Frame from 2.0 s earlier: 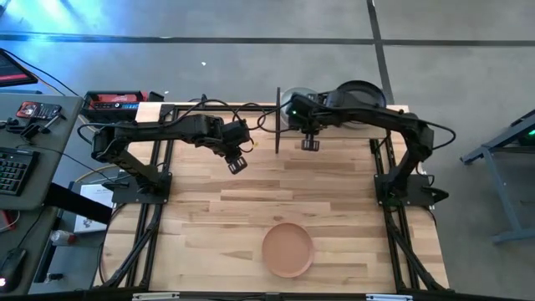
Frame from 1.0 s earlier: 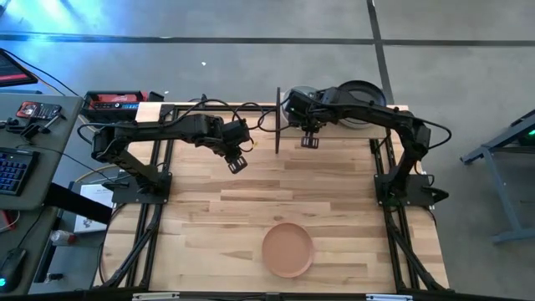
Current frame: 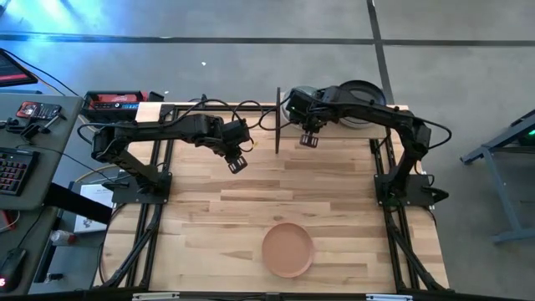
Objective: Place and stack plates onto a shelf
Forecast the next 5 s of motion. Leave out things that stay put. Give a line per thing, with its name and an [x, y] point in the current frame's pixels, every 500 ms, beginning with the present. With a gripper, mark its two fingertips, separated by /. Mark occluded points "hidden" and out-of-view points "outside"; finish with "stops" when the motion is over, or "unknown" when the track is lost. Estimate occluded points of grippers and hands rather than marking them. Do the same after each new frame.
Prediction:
robot's left gripper: [235, 150]/[238, 154] [235, 150]/[238, 154] [237, 160]/[240, 163] [240, 172]/[243, 175] [250, 192]/[253, 195] [260, 215]/[263, 219] [267, 222]/[269, 226] [270, 222]/[272, 226] [271, 222]/[274, 225] [271, 226]/[274, 230] [270, 227]/[273, 231]
robot's right gripper: [308, 124]/[308, 123] [307, 123]/[309, 117] [307, 138]/[310, 133] [305, 162]/[310, 157] [308, 193]/[314, 188] [312, 208]/[318, 203] [310, 209]/[315, 205] stops

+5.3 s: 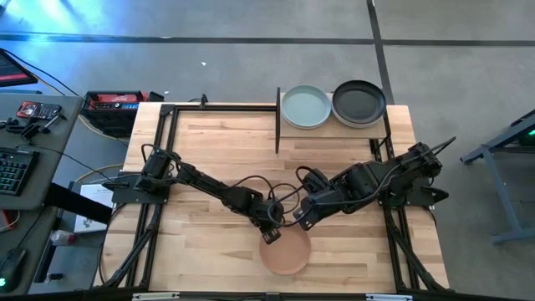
pink plate: [285, 248] [276, 248] [276, 211] [275, 174] [277, 157] [282, 148] [286, 144] [291, 138] [297, 117] [307, 89] [307, 95]
robot's left gripper: [270, 228]/[271, 230] [268, 223]/[268, 223] [265, 190]/[265, 190] [261, 155]/[261, 155] [261, 137]/[261, 137] [264, 130]/[264, 131] [264, 127]/[265, 128] [262, 124]/[266, 128] [259, 120]/[262, 124] stops
robot's right gripper: [306, 209]/[312, 204] [304, 201]/[310, 197] [302, 188]/[307, 183] [300, 165]/[305, 160] [301, 145]/[306, 140] [303, 136]/[303, 135] [304, 129]/[304, 129] [307, 123]/[307, 123] [313, 103]/[313, 103] [327, 80]/[327, 80] [328, 85]/[328, 85]

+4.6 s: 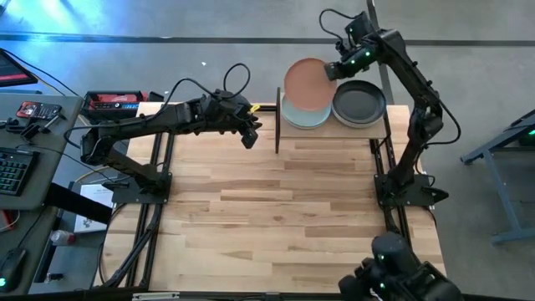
pink plate: [310, 84] [307, 98] [307, 101] [305, 101] stops
robot's left gripper: [258, 119]/[261, 124] [256, 120]/[260, 125] [255, 121]/[259, 126] [255, 121]/[258, 126] [253, 124]/[257, 128] [253, 124]/[257, 128] [253, 124]/[257, 128] [246, 133]/[249, 138] [239, 149]/[240, 154] [228, 165]/[228, 170] [219, 173]/[218, 179]
robot's right gripper: [330, 78]/[330, 78] [327, 88]/[327, 88] [326, 92]/[326, 92] stops

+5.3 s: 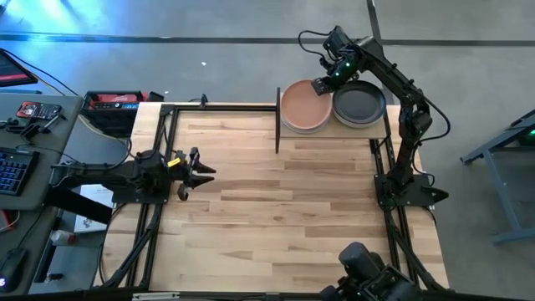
robot's right gripper: [323, 92]/[323, 92] [324, 93]/[324, 93] [325, 94]/[325, 94] [325, 94]/[325, 94] [325, 94]/[325, 94] [324, 94]/[325, 94] [322, 93]/[326, 91] [318, 106]/[323, 104] [317, 117]/[322, 115] [314, 112]/[319, 109] [299, 122]/[303, 118]

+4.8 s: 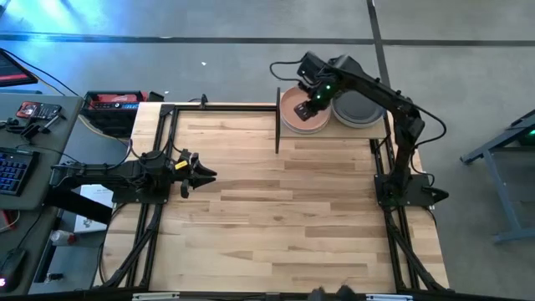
robot's right gripper: [307, 115]/[312, 113] [289, 135]/[291, 130] [280, 168]/[283, 163] [274, 176]/[276, 169] [317, 142]/[319, 134] [345, 149]/[345, 142] [340, 172]/[340, 166] [341, 179]/[340, 174] [342, 195]/[340, 189] [342, 199]/[339, 194] [342, 199]/[339, 194]

